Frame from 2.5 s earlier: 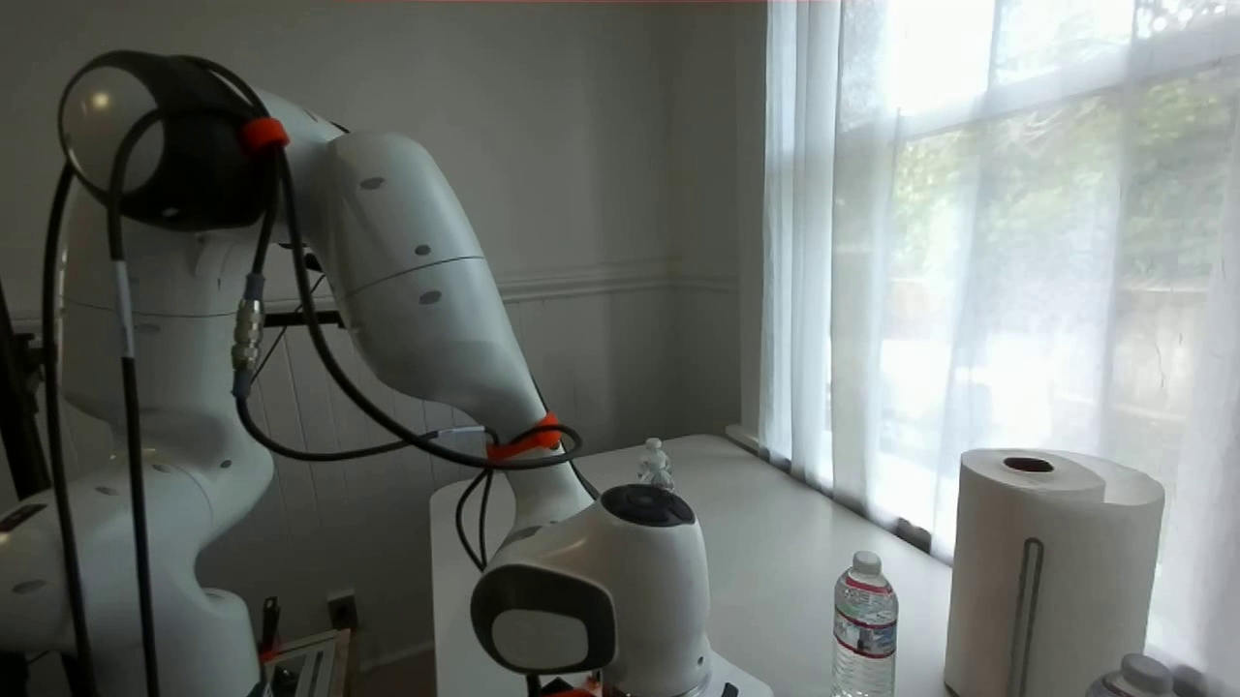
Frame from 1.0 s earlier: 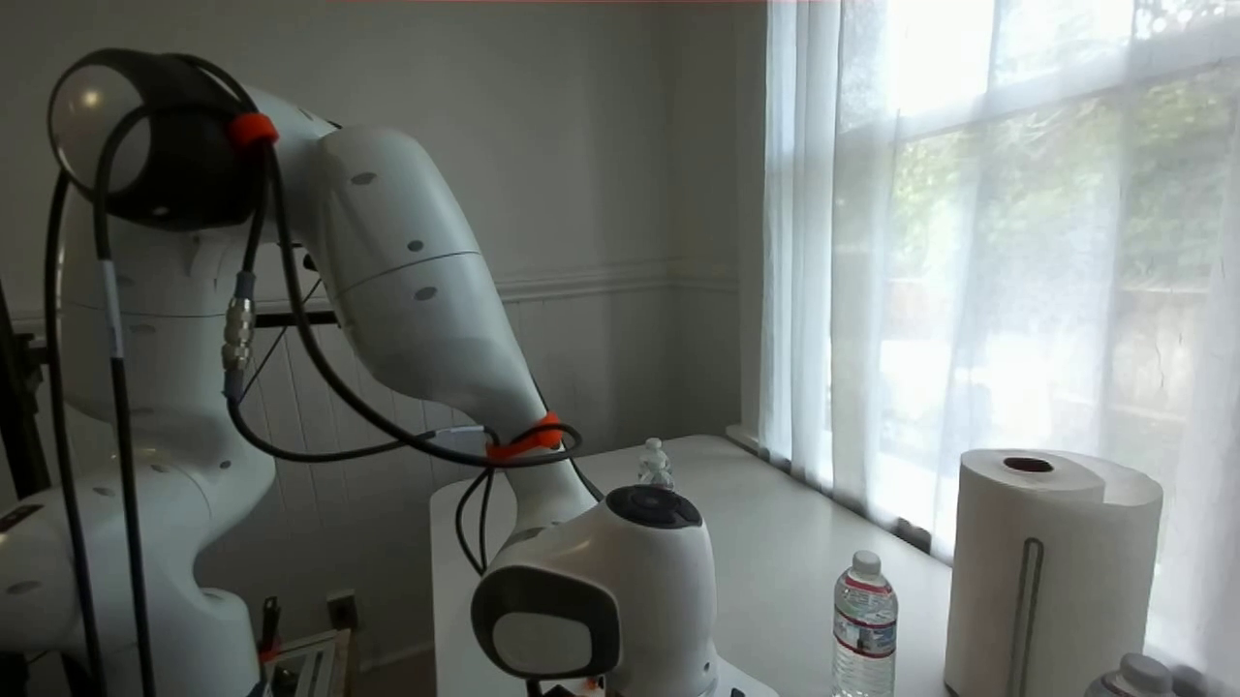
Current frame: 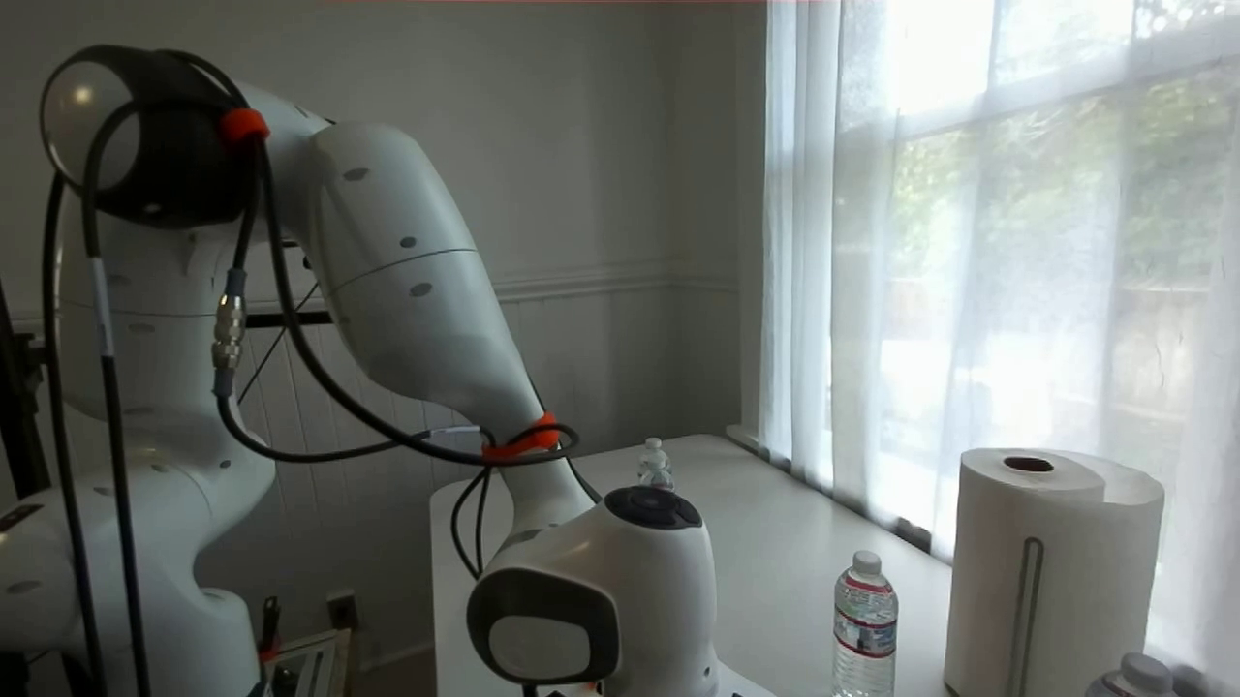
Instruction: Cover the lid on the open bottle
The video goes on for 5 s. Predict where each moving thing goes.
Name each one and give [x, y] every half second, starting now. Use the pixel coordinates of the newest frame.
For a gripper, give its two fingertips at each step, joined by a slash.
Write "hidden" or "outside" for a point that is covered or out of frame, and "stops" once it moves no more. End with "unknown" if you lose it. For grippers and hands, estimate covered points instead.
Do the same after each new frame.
gripper: outside outside outside outside outside outside outside outside/[693, 689] outside/[692, 690] [716, 695]/[697, 680] [716, 668]/[698, 654]

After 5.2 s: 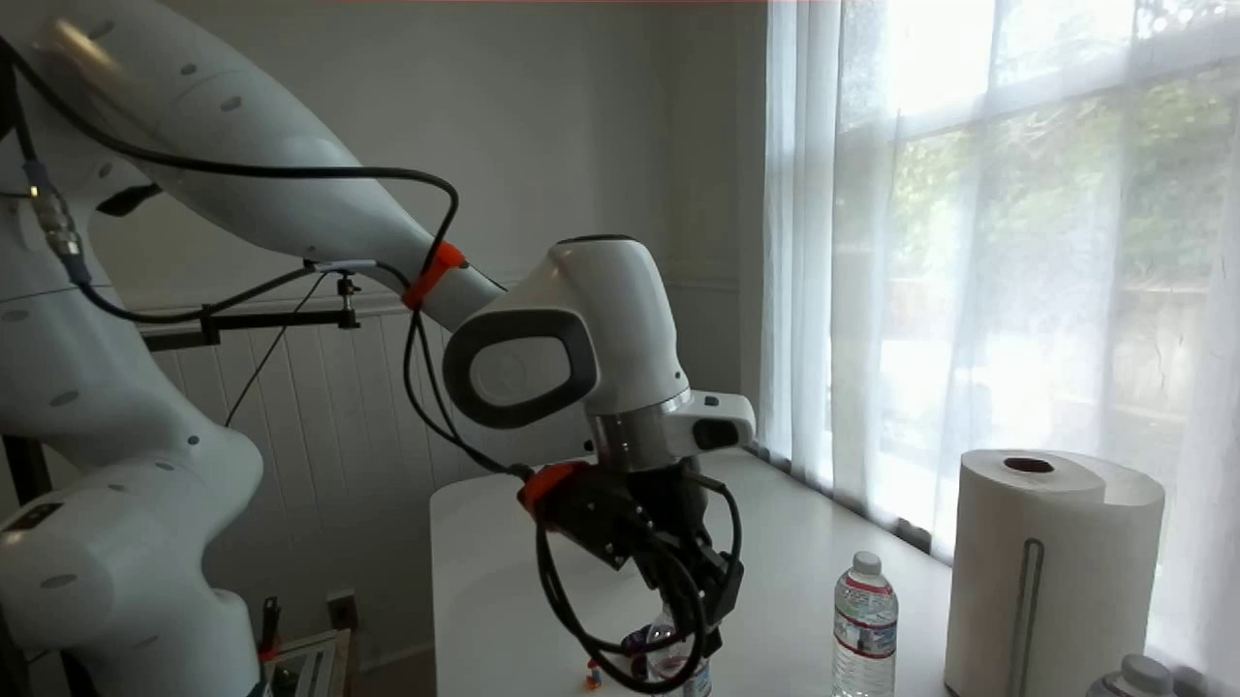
gripper: [709, 651]/[691, 638] [693, 623]/[676, 612] [685, 603]/[667, 593] [680, 597]/[663, 588] [679, 605]/[663, 596] stops

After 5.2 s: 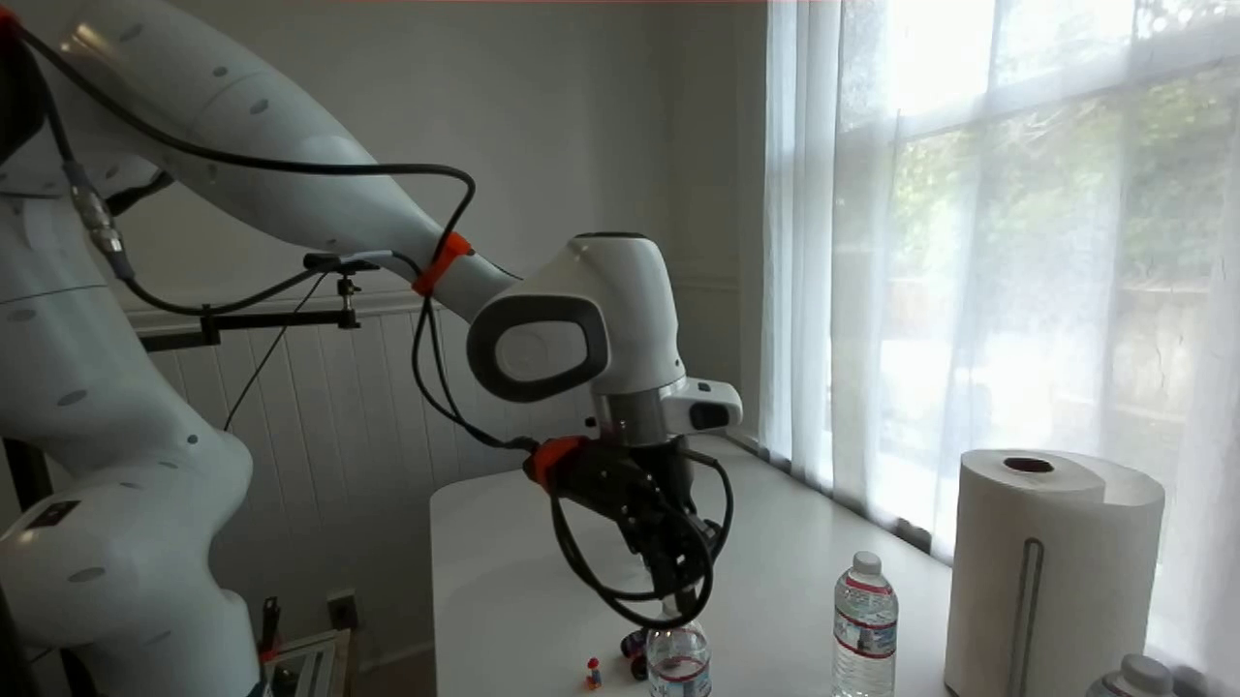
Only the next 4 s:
gripper: [686, 608]/[667, 597] [683, 610]/[663, 598] [681, 611]/[660, 598] [682, 611]/[660, 598] [682, 611]/[660, 598] [696, 614]/[646, 584] [702, 611]/[641, 576] [700, 566]/[638, 535] [680, 474]/[620, 454]

